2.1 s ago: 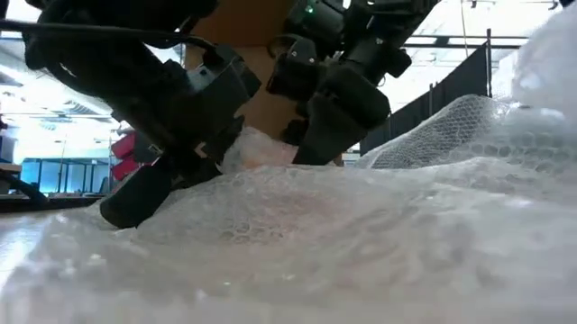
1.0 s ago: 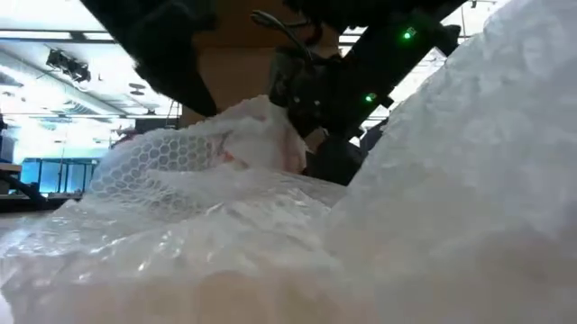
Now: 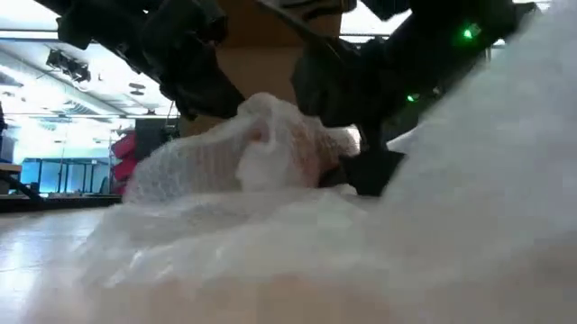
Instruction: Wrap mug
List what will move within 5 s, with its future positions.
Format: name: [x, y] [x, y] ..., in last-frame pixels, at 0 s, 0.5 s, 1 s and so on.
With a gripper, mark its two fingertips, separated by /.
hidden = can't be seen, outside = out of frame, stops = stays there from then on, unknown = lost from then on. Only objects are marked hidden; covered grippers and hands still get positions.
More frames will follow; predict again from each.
orange mug: [294, 163] [301, 163] [301, 162] [300, 163] [292, 170] [283, 177] [287, 178] [299, 174] [294, 180] stops
bubble wrap sheet: [361, 207] [365, 207] [362, 207] [365, 204] [378, 186] [391, 169] [400, 164] [406, 167] [410, 167] [405, 171] [388, 180]
left gripper: [240, 121]/[252, 111] [254, 139]/[260, 131] [245, 132]/[253, 121] [234, 133]/[243, 126] [240, 136]/[252, 129] [247, 138]/[261, 132] [255, 143]/[268, 131] [263, 149]/[274, 128] [257, 157]/[269, 140] stops
right gripper: [316, 184]/[317, 165] [317, 187]/[323, 169] [317, 187]/[323, 169] [317, 187]/[323, 169] outside outside outside [478, 63]/[496, 54] [469, 54]/[487, 50] [399, 109]/[391, 91] [550, 94]/[536, 77]

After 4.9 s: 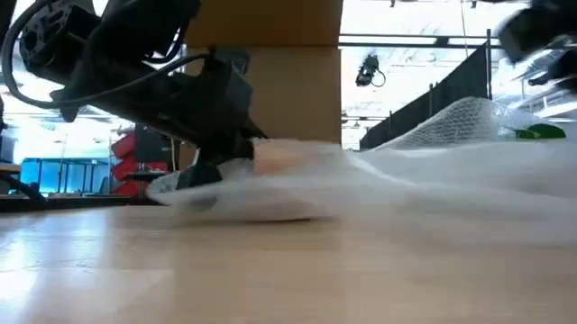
bubble wrap sheet: [383, 187] [406, 153] [383, 187] [383, 187] [383, 187] [383, 184] [347, 121] [347, 106] [364, 137] [384, 179] [384, 210]
left gripper: [257, 157]/[270, 139] [254, 159]/[267, 141] [252, 160]/[263, 142] [252, 160]/[263, 143] [252, 160]/[263, 143] [252, 160]/[263, 143] [252, 160]/[263, 143] [252, 160]/[263, 143] [258, 158]/[271, 142] [265, 155]/[280, 142] [271, 155]/[288, 142]
right gripper: [554, 103]/[534, 83] [530, 59]/[545, 54] outside [511, 107]/[491, 104] [530, 113]/[478, 126] [536, 131]/[491, 135] outside outside outside outside outside

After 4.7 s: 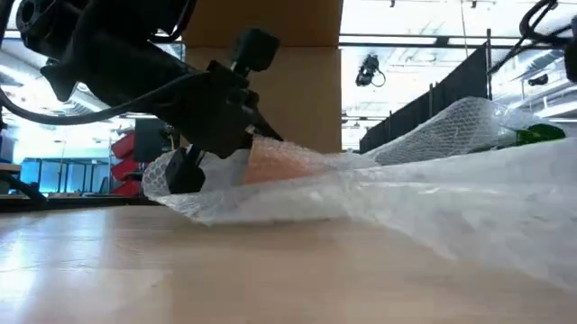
orange mug: [285, 179] [284, 178] [289, 178] [312, 181] [325, 183] [325, 184] [315, 182] [305, 180] [294, 180] [265, 179] [233, 181]
bubble wrap sheet: [392, 196] [379, 220] [377, 229] [387, 228] [389, 214] [383, 191] [396, 177] [406, 167] [395, 179] [346, 229] [323, 233]
left gripper: [268, 154]/[284, 141] [273, 155]/[291, 142] [282, 155]/[301, 143] [302, 159]/[320, 149] [306, 155]/[329, 146] [294, 144]/[328, 135] [269, 97]/[281, 83] [255, 68]/[253, 51] [270, 123]/[281, 108] [225, 194]/[241, 172] [203, 176]/[218, 155]
right gripper: outside outside [370, 121]/[375, 92] [356, 140]/[352, 120] [343, 155]/[336, 143] [336, 159]/[334, 148] [332, 163]/[329, 151] [329, 167]/[325, 153] [328, 168]/[322, 153] [319, 172]/[309, 151] [302, 155]/[296, 141]

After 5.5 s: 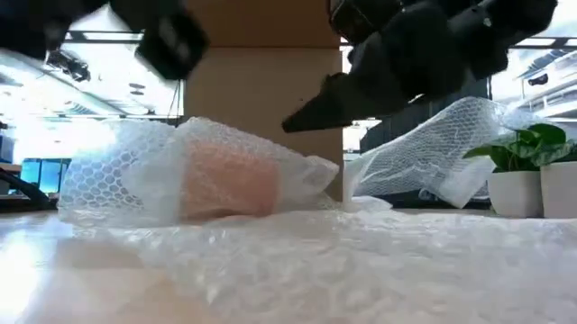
orange mug: [228, 182] [226, 182] [232, 182] [241, 182] [250, 182] [268, 179] [290, 176] [283, 177] [282, 178] [302, 183] [303, 183]
bubble wrap sheet: [316, 229] [319, 229] [320, 226] [320, 221] [320, 216] [336, 202] [356, 184] [361, 184] [361, 186] [397, 184] [385, 186]
left gripper: [188, 72]/[203, 50] [194, 122]/[213, 104] [198, 119]/[215, 104] [202, 103]/[215, 92] [206, 86]/[215, 79] [203, 145]/[210, 136] [220, 185]/[227, 175] [193, 127]/[203, 119] [233, 166]/[252, 150] [257, 189]/[270, 176] [255, 172]/[269, 156]
right gripper: [286, 132]/[281, 124] [359, 198]/[332, 190] [384, 205]/[355, 201] [396, 197]/[371, 197] [408, 189]/[387, 193] [385, 198]/[368, 191] [361, 202]/[347, 180] [362, 154]/[356, 145] [312, 165]/[304, 153] [370, 166]/[356, 149] [363, 166]/[350, 147]

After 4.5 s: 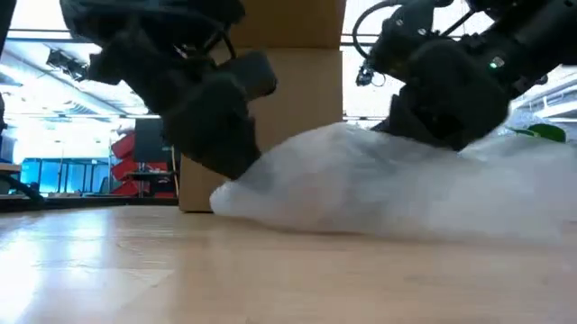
orange mug: [302, 183] [303, 183] [302, 183] [319, 175] [358, 161] [375, 164] [393, 166] [403, 164] stops
bubble wrap sheet: [397, 184] [385, 186] [375, 186] [382, 176] [404, 155] [406, 156] [411, 158] [412, 156] [408, 157] stops
left gripper: [257, 189]/[270, 176] [255, 172]/[269, 156] [249, 158]/[262, 143] [257, 168]/[269, 154] [285, 187]/[301, 169] [268, 183]/[288, 163] [265, 156]/[281, 143] [275, 126]/[286, 118] [278, 107]/[288, 97] [282, 89]/[289, 77] [293, 93]/[302, 81]
right gripper: [370, 166]/[356, 149] [363, 166]/[350, 147] [358, 167]/[347, 145] [360, 147]/[348, 126] [374, 106]/[357, 91] [385, 105]/[365, 96] [397, 109]/[376, 101] [394, 91]/[372, 80] [378, 65]/[356, 49] [362, 40]/[341, 18] [371, 66]/[346, 50]

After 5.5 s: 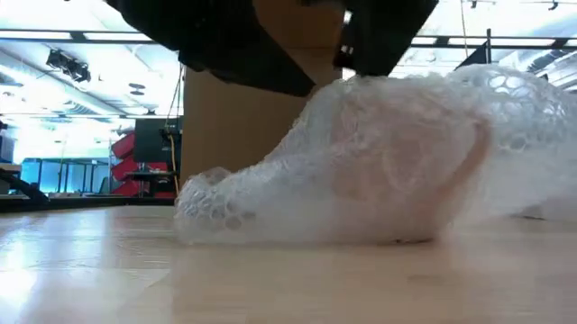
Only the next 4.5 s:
orange mug: [408, 166] [391, 167] [384, 168] [403, 167] [414, 166] [420, 166] [426, 166] [430, 165] [430, 166] [410, 168]
bubble wrap sheet: [406, 160] [394, 160] [389, 161] [400, 161] [407, 160] [410, 161] [414, 162] [418, 160] [418, 161] [412, 162]
left gripper: [304, 97]/[316, 86] [301, 106]/[309, 94] [310, 115]/[317, 101] [326, 116]/[333, 104] [332, 99]/[340, 88] [338, 104]/[345, 91] [344, 107]/[350, 93] [349, 103]/[356, 91] [344, 99]/[351, 87] [280, 75]/[287, 65]
right gripper: [379, 93]/[352, 83] [394, 85]/[367, 64] [393, 100]/[366, 92] [398, 105]/[368, 100] [402, 102]/[370, 97] [404, 107]/[372, 102] [404, 105]/[374, 96] [399, 75]/[372, 45] [415, 106]/[387, 93] [405, 120]/[379, 114]

